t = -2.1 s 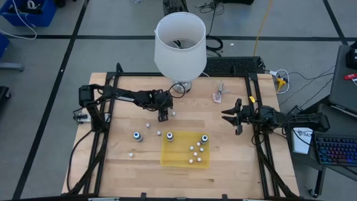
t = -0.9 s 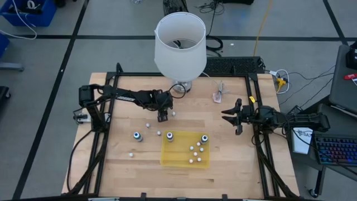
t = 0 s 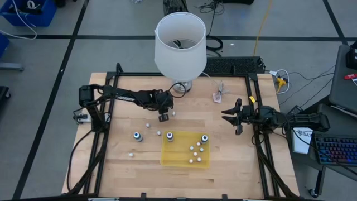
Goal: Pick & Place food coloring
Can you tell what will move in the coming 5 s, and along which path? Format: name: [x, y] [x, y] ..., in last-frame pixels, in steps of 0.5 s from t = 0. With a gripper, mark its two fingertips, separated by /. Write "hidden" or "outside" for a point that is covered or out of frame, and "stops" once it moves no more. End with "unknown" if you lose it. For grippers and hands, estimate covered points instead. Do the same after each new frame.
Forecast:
robot's left gripper: [168, 105]/[168, 108] [167, 105]/[169, 110] [168, 104]/[169, 110] [168, 104]/[169, 110] [169, 106]/[169, 109] [169, 105]/[169, 107] [174, 109]/[174, 112] [185, 132]/[185, 134] [188, 142]/[188, 144] [186, 143]/[185, 146] [186, 139]/[186, 144]

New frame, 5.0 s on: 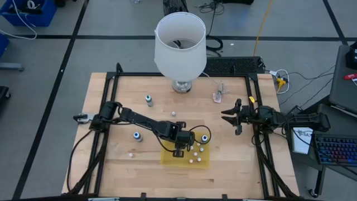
robot's left gripper: [186, 139]/[186, 144] [188, 138]/[188, 144] [187, 125]/[186, 131] [172, 106]/[175, 114] [173, 109]/[175, 117] [171, 108]/[173, 116] [172, 110]/[173, 117] [173, 111]/[175, 116] [174, 112]/[174, 116] [174, 113]/[174, 115] [178, 124]/[178, 127]

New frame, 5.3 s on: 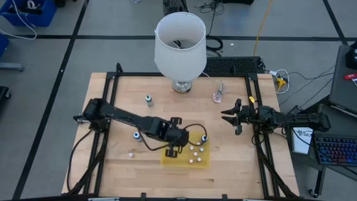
robot's left gripper: [183, 137]/[182, 140] [183, 143]/[182, 145] [181, 142]/[180, 144] [180, 141]/[180, 145] [180, 140]/[180, 144] [180, 139]/[180, 145] [181, 135]/[181, 143] [186, 133]/[185, 141] [180, 119]/[180, 127] [154, 91]/[159, 97] [147, 90]/[153, 94]

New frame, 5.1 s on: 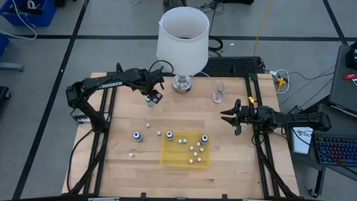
green food coloring bottle: [149, 100] hidden hidden hidden hidden hidden hidden [165, 128] [176, 134] hidden hidden
robot's left gripper: [147, 91]/[153, 95] [145, 93]/[150, 98] [145, 99]/[150, 104] [147, 98]/[152, 103] [148, 97]/[152, 102] [149, 99]/[152, 103] [150, 109]/[153, 113] [156, 120]/[159, 124] [170, 128]/[172, 134] [190, 131]/[189, 137] [192, 130]/[191, 135]

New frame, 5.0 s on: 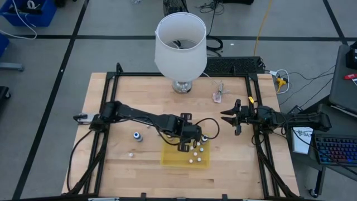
robot's left gripper: [192, 130]/[191, 135] [192, 133]/[192, 138] [193, 134]/[192, 140] [193, 129]/[193, 143] [166, 117]/[169, 130] [153, 121]/[156, 132] [159, 127]/[159, 136] [161, 128]/[161, 137] [161, 129]/[161, 137] [161, 129]/[161, 137] [161, 133]/[161, 137]

